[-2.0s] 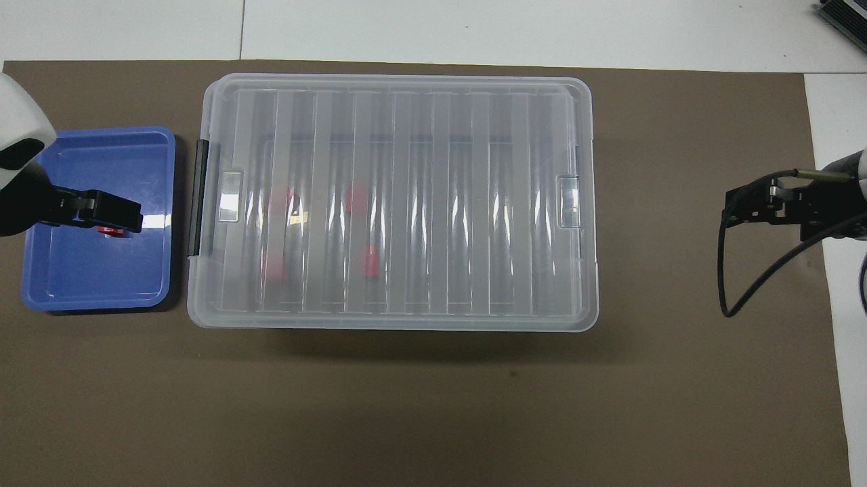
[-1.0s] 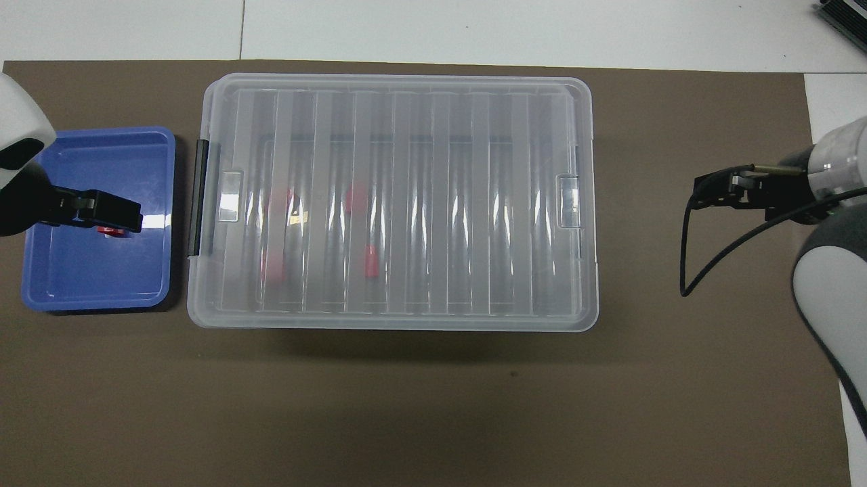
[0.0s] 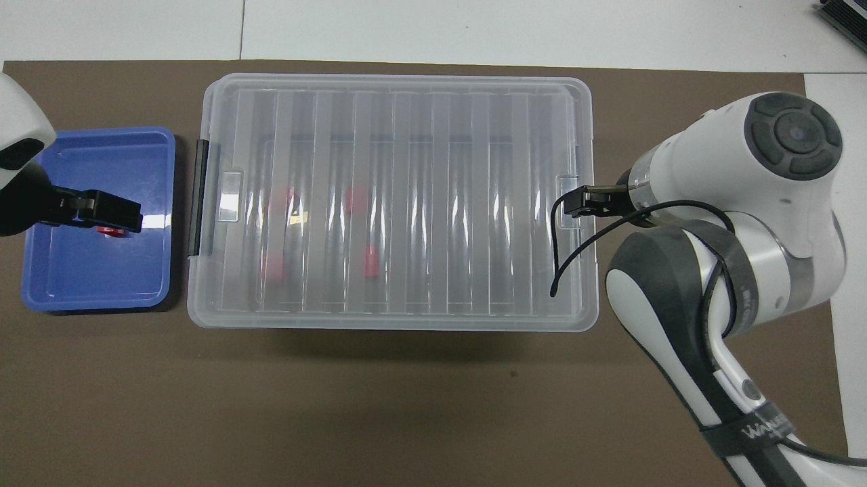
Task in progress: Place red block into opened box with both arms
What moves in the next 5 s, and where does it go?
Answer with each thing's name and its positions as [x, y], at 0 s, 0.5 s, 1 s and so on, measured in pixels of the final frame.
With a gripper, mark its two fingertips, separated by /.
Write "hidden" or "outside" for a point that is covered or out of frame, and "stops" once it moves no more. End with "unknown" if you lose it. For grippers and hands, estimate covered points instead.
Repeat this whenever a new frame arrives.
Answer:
clear ribbed plastic lid: [396, 200] [396, 200] [414, 200] [462, 200] [510, 201] [540, 202] [547, 203] stops
robot's left gripper: [133, 221]/[56, 216] [133, 221]/[56, 216] [133, 221]/[56, 216] [133, 221]/[56, 216] [133, 221]/[56, 216] [133, 221]/[56, 216] [133, 221]/[56, 216] [125, 214]/[49, 213] [98, 206]/[31, 211] [126, 209]/[70, 215] [139, 207]/[88, 211]
robot's right gripper: [637, 220]/[579, 217] [637, 232]/[580, 229] [656, 231]/[599, 229] [707, 224]/[651, 230] [754, 220]/[700, 235] [777, 218]/[726, 240] [787, 219]/[734, 240] [777, 229]/[715, 239] [751, 213]/[680, 210] [786, 220]/[710, 209] [793, 222]/[716, 211]

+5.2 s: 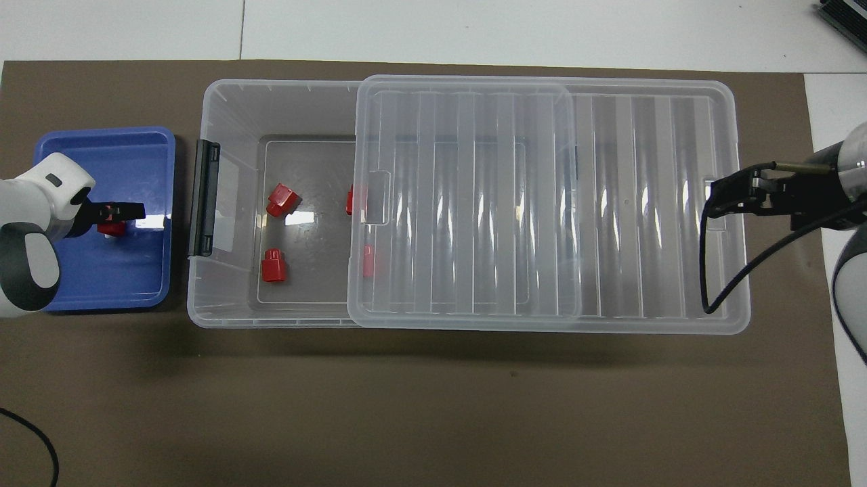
small red block: [111, 223] [113, 219] [113, 214] [120, 190] [212, 194] [268, 211] [295, 233] [320, 245] stops
robot's left gripper: [136, 210]/[87, 214] [128, 215]/[85, 218] [120, 215]/[103, 216] [129, 177]/[108, 181] [255, 181]/[234, 191] [275, 202]/[257, 212] [310, 224]/[293, 234] [323, 231]/[308, 239] [318, 234]/[303, 242] stops
robot's right gripper: [795, 224]/[718, 212] [794, 228]/[718, 216] [794, 228]/[718, 216] [794, 228]/[718, 216] [794, 228]/[718, 216] [794, 228]/[718, 216] [794, 228]/[718, 217] [767, 210]/[715, 201] [747, 188]/[747, 188] [760, 184]/[759, 184] [755, 191]/[754, 191]

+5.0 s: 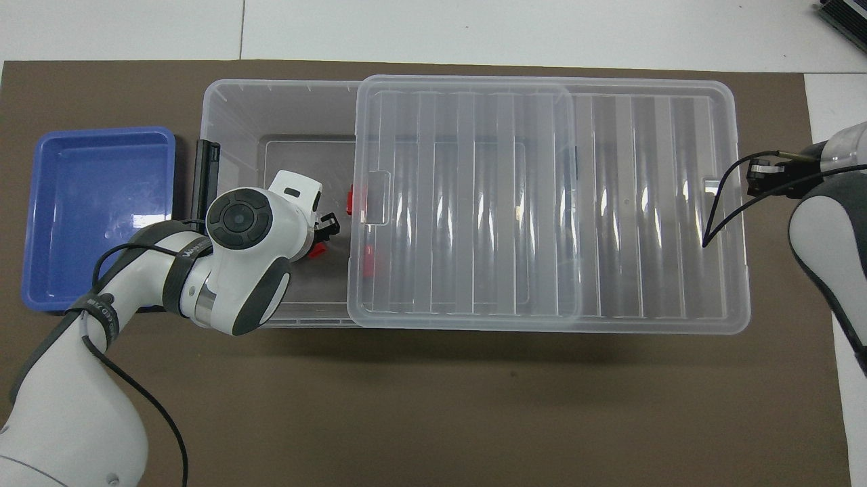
clear ribbed plastic lid: [547, 203] [547, 203] [540, 203] [510, 203] [456, 201] [410, 200] [403, 200] [397, 200] stops
robot's left gripper: [322, 233]/[295, 246] [317, 224]/[280, 241] [291, 216]/[239, 240] [204, 216]/[135, 229] [42, 218]/outside [125, 206]/[56, 185] [89, 200]/[11, 177] [103, 211]/[30, 188] [96, 211]/[23, 189] stops
robot's right gripper: [755, 191]/[754, 191] [750, 190]/[749, 190] [740, 191]/[740, 190] [706, 198]/[706, 198] [657, 201]/[656, 201] [610, 208]/[610, 208] [606, 210]/[605, 210] [602, 211]/[602, 211] [630, 216]/[629, 216] [740, 211]/[692, 205] [810, 219]/[736, 209]

